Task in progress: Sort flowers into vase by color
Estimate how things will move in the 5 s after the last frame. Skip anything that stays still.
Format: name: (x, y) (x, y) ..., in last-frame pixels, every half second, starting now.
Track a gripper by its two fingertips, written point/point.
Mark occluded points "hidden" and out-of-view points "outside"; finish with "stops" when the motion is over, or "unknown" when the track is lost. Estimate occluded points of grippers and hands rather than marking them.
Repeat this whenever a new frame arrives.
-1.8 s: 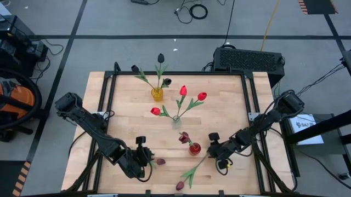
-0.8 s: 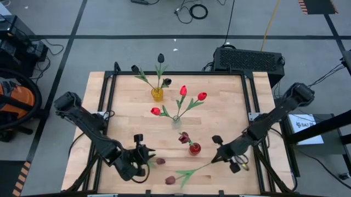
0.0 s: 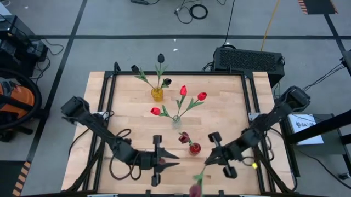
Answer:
dark purple tulip: (199, 181) (180, 177) (172, 172) (166, 166) (168, 159) (175, 151) (177, 150) (194, 147) (215, 131) (211, 124) (206, 122)
robot's left gripper: (178, 160)/(178, 165) (182, 165)/(181, 170) (186, 161)/(186, 166) (183, 162)/(183, 162) (185, 153)/(185, 153) (186, 153)/(186, 153) (186, 152)/(186, 152) (182, 151)/(181, 159) (177, 156)/(176, 165) (160, 156)/(160, 163) (154, 158)/(154, 164)
robot's right gripper: (207, 163)/(207, 163) (191, 164)/(191, 164) (188, 159)/(188, 159) (190, 162)/(189, 159) (187, 152)/(186, 143) (180, 153)/(179, 143) (179, 151)/(179, 150) (190, 156)/(190, 156) (211, 129)/(211, 129) (209, 125)/(209, 125) (201, 129)/(201, 129)

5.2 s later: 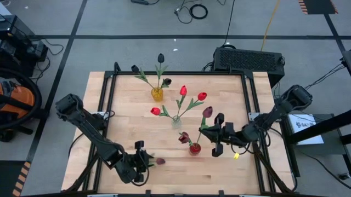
dark purple tulip: (204, 123) (201, 125) (202, 126) (201, 133) stops
dark purple tulip: (141, 160) (141, 160) (141, 160) (141, 160) (141, 160) (142, 160) (150, 162) (161, 171) (172, 167) (178, 164) (184, 162)
robot's left gripper: (154, 158)/(153, 164) (154, 158)/(154, 164) (153, 158)/(154, 164) (149, 159)/(149, 165) (141, 159)/(141, 165) (139, 158)/(138, 162) (146, 161)/(146, 161) (158, 173)/(158, 173) (170, 157)/(170, 158) (178, 157)/(178, 158) (179, 157)/(179, 158)
robot's right gripper: (200, 129)/(200, 129) (197, 130)/(197, 129) (196, 134)/(197, 129) (201, 140)/(202, 130) (210, 145)/(209, 133) (210, 146)/(210, 134) (214, 143)/(213, 129) (212, 147)/(211, 131) (183, 156)/(184, 139) (171, 159)/(172, 143) (174, 155)/(174, 155)

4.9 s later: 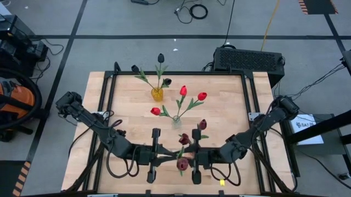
dark purple tulip: (182, 162) (195, 165) (205, 170) (218, 158) (235, 155) (222, 150) (213, 146) (209, 146) (206, 146) (203, 148) (203, 150)
robot's left gripper: (179, 157)/(178, 158) (174, 157)/(173, 168) (170, 152)/(170, 166) (170, 152)/(170, 166) (170, 150)/(171, 164) stops
robot's right gripper: (173, 156)/(173, 152) (186, 162)/(186, 162) (199, 164)/(199, 164) (217, 151)/(217, 151) (222, 157)/(222, 157) (206, 144)/(206, 144) (204, 147)/(204, 147) (202, 145)/(202, 145) (199, 146)/(199, 146) (197, 147)/(197, 146) (201, 151)/(202, 145)

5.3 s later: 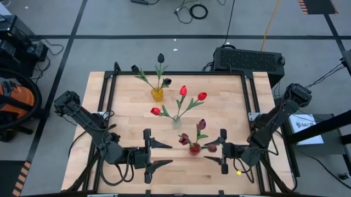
robot's left gripper: (172, 148)/(172, 161) (173, 148)/(173, 160) (163, 132)/(163, 139) (150, 130)/(150, 130) (139, 128)/(139, 129) (140, 126)/(139, 126) (139, 123)/(139, 123) (140, 123)/(140, 124) (141, 123)/(141, 124) (142, 120)/(142, 120) (140, 119)/(140, 119)
robot's right gripper: (204, 156)/(204, 145) (212, 161)/(210, 147) (231, 146)/(227, 136) (238, 120)/(238, 120) (236, 123)/(236, 123) (230, 127)/(230, 127) (224, 125)/(224, 125) (220, 124)/(220, 124) (218, 123)/(218, 123) (218, 120)/(218, 120) (218, 117)/(218, 117)

